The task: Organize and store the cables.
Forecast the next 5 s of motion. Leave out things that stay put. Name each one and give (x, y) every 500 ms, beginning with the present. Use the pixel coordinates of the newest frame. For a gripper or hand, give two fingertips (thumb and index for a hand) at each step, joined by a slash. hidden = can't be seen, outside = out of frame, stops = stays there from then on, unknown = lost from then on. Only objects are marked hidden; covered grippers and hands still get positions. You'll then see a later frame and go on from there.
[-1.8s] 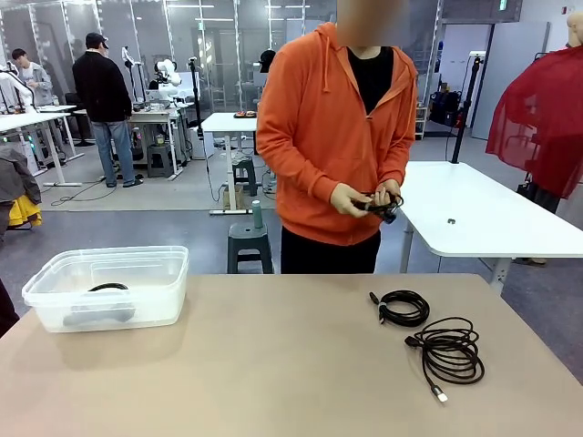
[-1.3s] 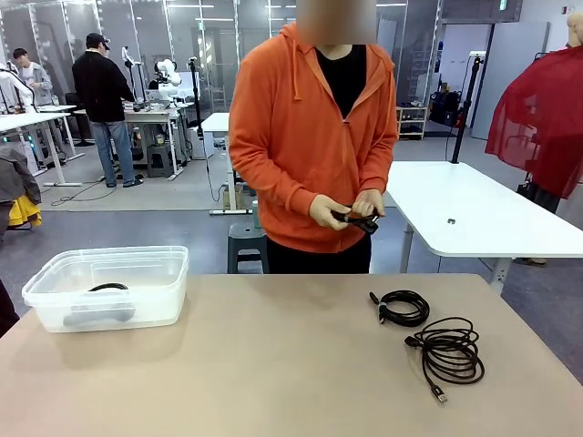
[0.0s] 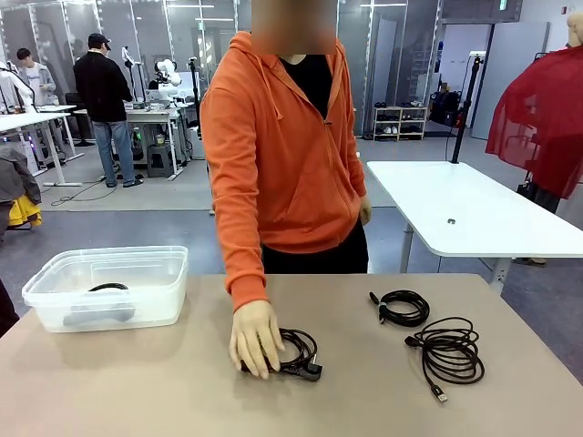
black USB cable: (448, 354) (448, 354) (448, 354) (448, 354) (448, 354) (448, 354) (452, 344) (458, 327) (443, 265) (423, 217) (405, 186)
hand on the left: (283, 350)/(277, 370) (293, 324)/(286, 340) (302, 299)/(295, 310) (322, 271)/(315, 279) (304, 250)/(299, 255) (272, 240)/(267, 244) (263, 242)/(259, 246) (253, 250)/(248, 254) (264, 264)/(259, 270) (317, 238)/(313, 247) (394, 184)/(391, 198)
hand on the right: (362, 217)/(363, 225) (368, 228)/(369, 235) (375, 239)/(375, 246) (385, 247)/(383, 253) (419, 254)/(422, 263) (439, 297)/(449, 305) (438, 316)/(451, 323) (433, 306)/(450, 316) (425, 251)/(438, 257) (414, 203)/(424, 207) (400, 167)/(410, 172)
robot's left gripper: outside outside outside outside outside (27, 246)/(43, 203) (105, 241)/(125, 198) (163, 258)/(188, 217) (225, 269)/(240, 235) (255, 266)/(257, 238) (260, 266)/(260, 239)

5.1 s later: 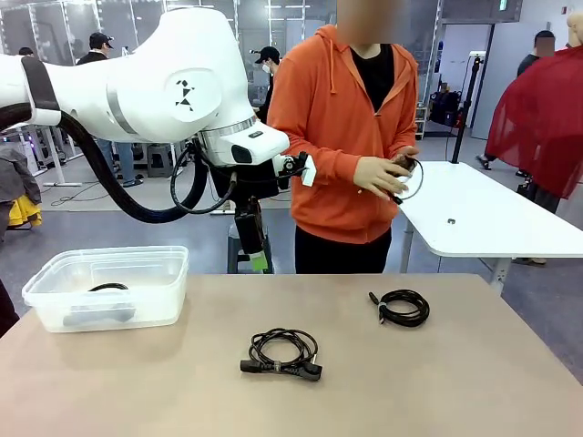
black power cord: (282, 354) (282, 354) (282, 354) (282, 354) (282, 354) (282, 354) (282, 354) (282, 355) (282, 357) (283, 360) (285, 325)
black USB cable: (401, 180) (408, 170) (414, 174) (375, 176) (354, 183) (349, 182) (354, 182) (363, 179) (370, 177) (368, 178) (364, 174)
hand on the left: (409, 173)/(406, 188) (401, 168)/(404, 185) (401, 165)/(404, 190) (365, 169)/(364, 187) (346, 178)/(352, 190) (344, 180)/(347, 191) (350, 178)/(351, 191) (364, 176)/(360, 187) (376, 174)/(369, 181) (372, 172)/(376, 178) (371, 168)/(368, 174)
hand on the right: (397, 159)/(407, 165) (413, 162)/(412, 176) (428, 164)/(422, 183) (375, 168)/(373, 185) (361, 171)/(358, 187) (347, 173)/(353, 187) (351, 175)/(357, 188) (363, 172)/(367, 186) (372, 169)/(376, 183) (372, 169)/(375, 184) (368, 168)/(369, 180)
robot's left gripper: (260, 266)/(260, 238) (261, 274)/(261, 247) (264, 303)/(264, 278) (274, 334)/(273, 308) (273, 352)/(274, 327) (277, 369)/(279, 343) (275, 383)/(278, 357) (278, 384)/(279, 373) (275, 378)/(275, 377) (276, 380)/(277, 373) (278, 342)/(279, 335)

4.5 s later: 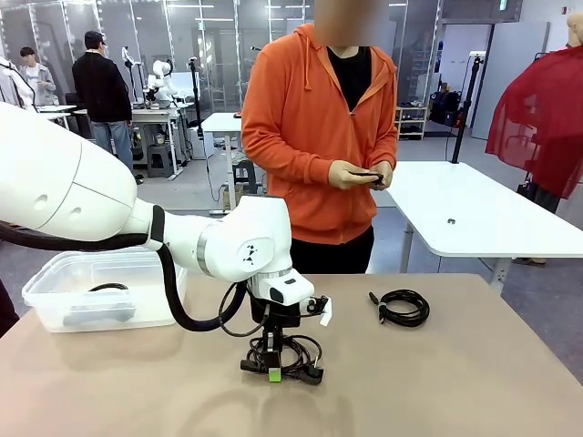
black power cord: (283, 360) (285, 325) (280, 300) (269, 289) (243, 263) (166, 233) (115, 235) (84, 236) (83, 237) (83, 239) (90, 252)
black USB cable: (368, 178) (364, 174) (363, 170) (363, 167) (362, 166) (351, 164) (354, 155) (358, 155) (363, 167) (382, 173) (404, 167)
hand on the left: (372, 172)/(376, 178) (371, 168)/(368, 174) (375, 165)/(359, 174) (374, 162)/(361, 170) (371, 161)/(364, 166) (361, 151)/(362, 158) (361, 138)/(362, 144) (365, 137)/(366, 143) (373, 154)/(374, 162) (398, 166)/(397, 174) (435, 198)/(437, 200)
hand on the right: (372, 169)/(375, 184) (368, 168)/(369, 180) (368, 164)/(366, 175) (371, 159)/(367, 171) (372, 158)/(366, 169) (363, 149)/(363, 159) (367, 140)/(364, 149) (371, 139)/(367, 148) (375, 151)/(375, 161) (392, 158)/(397, 166) (405, 158)/(413, 163)
robot's left gripper: (276, 380)/(277, 373) (278, 342)/(279, 335) (271, 315)/(273, 307) (271, 318)/(273, 311) (240, 286)/(243, 280) (155, 251)/(159, 245) (101, 252)/(104, 246) (75, 253)/(77, 247) (75, 256)/(78, 250) (75, 253)/(76, 248) (81, 269)/(83, 264)

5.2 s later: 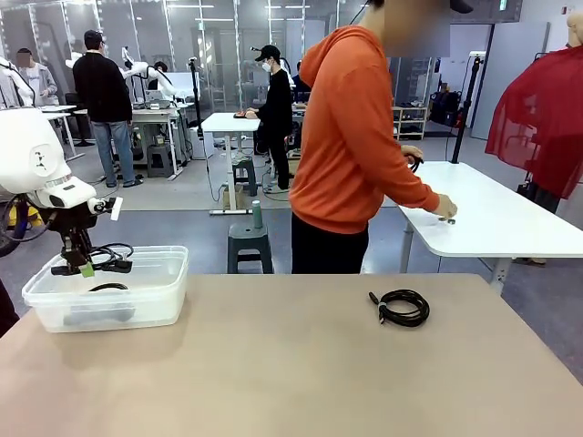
black power cord: (95, 259) (99, 269) (102, 279) (105, 285) stops
black USB cable: (411, 163) (396, 172) (381, 182) (368, 188) (359, 188) (351, 188) (352, 185) (356, 174) (354, 167) (350, 164) (350, 161)
hand on the left: (449, 218)/(455, 215) (420, 202)/(422, 203) (390, 186)/(389, 190) (368, 176)/(366, 183) (357, 176)/(358, 184) (346, 175)/(349, 185) (347, 168)/(351, 179) (356, 156)/(360, 166) (356, 151)/(361, 161) (355, 149)/(359, 157) (356, 143)/(360, 149)
hand on the right: (407, 156)/(415, 161) (398, 164)/(403, 171) (388, 173)/(392, 181) (377, 178)/(379, 187) (364, 177)/(367, 186) (351, 176)/(354, 185) (351, 169)/(353, 178) (359, 157)/(361, 166) (359, 152)/(361, 163) (359, 149)/(360, 160) (361, 140)/(360, 150)
robot's left gripper: (87, 274)/(88, 270) (90, 275)/(92, 270) (90, 278)/(94, 267) (87, 277)/(94, 262) (88, 277)/(94, 261) (88, 277)/(94, 261) (88, 277)/(94, 261) (89, 277)/(95, 260) (85, 264)/(88, 248) (73, 265)/(74, 245) (55, 244)/(48, 215)

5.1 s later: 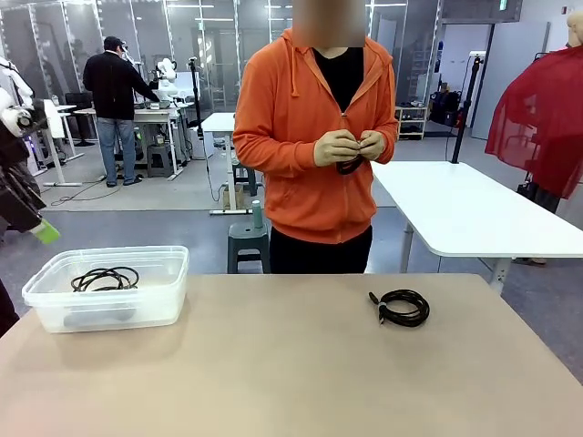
black USB cable: (351, 160) (351, 166) (352, 163) (354, 161) (358, 162) (362, 164) (364, 165) (367, 166) (375, 169) (380, 178) (355, 190)
hand on the left: (356, 141)/(360, 147) (354, 149)/(356, 157) (358, 146)/(359, 154) (362, 143)/(363, 150) (363, 141)/(363, 146) (366, 142)/(366, 148) (367, 146)/(369, 152) (371, 151)/(373, 162) (378, 158)/(380, 173) (384, 173)/(388, 186) (352, 181)/(351, 196)
hand on the right: (362, 137)/(360, 147) (358, 151)/(358, 160) (362, 144)/(361, 154) (366, 140)/(364, 150) (366, 138)/(365, 148) (368, 138)/(367, 148) (370, 141)/(369, 151) (371, 144)/(373, 154) (378, 154)/(380, 163) (388, 173)/(391, 180) (361, 183)/(370, 195)
robot's left gripper: (50, 237)/(41, 208) (25, 242)/(14, 214) stops
robot's right gripper: outside outside/(574, 231) (527, 219)/(492, 238) (468, 228)/(434, 246) (473, 224)/(439, 242) (449, 240)/(415, 254) (419, 257)/(384, 266) (407, 271)/(372, 278) (408, 288)/(371, 289) (406, 303)/(370, 300) (401, 312)/(365, 307)

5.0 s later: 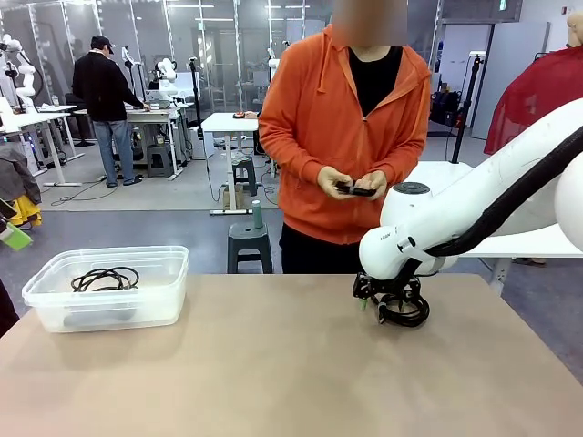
black USB cable: (355, 190) (281, 268) (247, 331) (243, 356) stops
coiled black USB cable: (401, 308) (401, 308) (399, 306) (398, 302) (393, 289) (370, 299) (338, 327) (310, 354) (302, 375) (303, 384) (304, 387)
small grey cable tie: (352, 190) (263, 268) (223, 330) (220, 357) stops
hand on the left: (352, 181)/(351, 196) (271, 259)/(282, 261) (241, 316)/(234, 317) (271, 287)/(259, 293) (258, 274)/(252, 283) (253, 269)/(247, 276) (261, 258)/(254, 262) (265, 250)/(258, 251) (251, 253)/(246, 254) (237, 256)/(231, 256) (239, 258)/(232, 258)
hand on the right: (361, 183)/(370, 195) (358, 224)/(361, 237) (358, 237)/(360, 250) (356, 241)/(360, 252) (355, 246)/(359, 257) outside outside outside outside outside outside
robot's right gripper: (401, 312)/(365, 307) (386, 312)/(378, 311) (380, 308)/(378, 308) (382, 306)/(376, 306) (377, 284)/(371, 284) (353, 312)/(348, 315) (321, 343)/(318, 348) (300, 378)/(299, 384) (291, 403)/(290, 410) (293, 412)/(292, 419) (295, 397)/(291, 425)

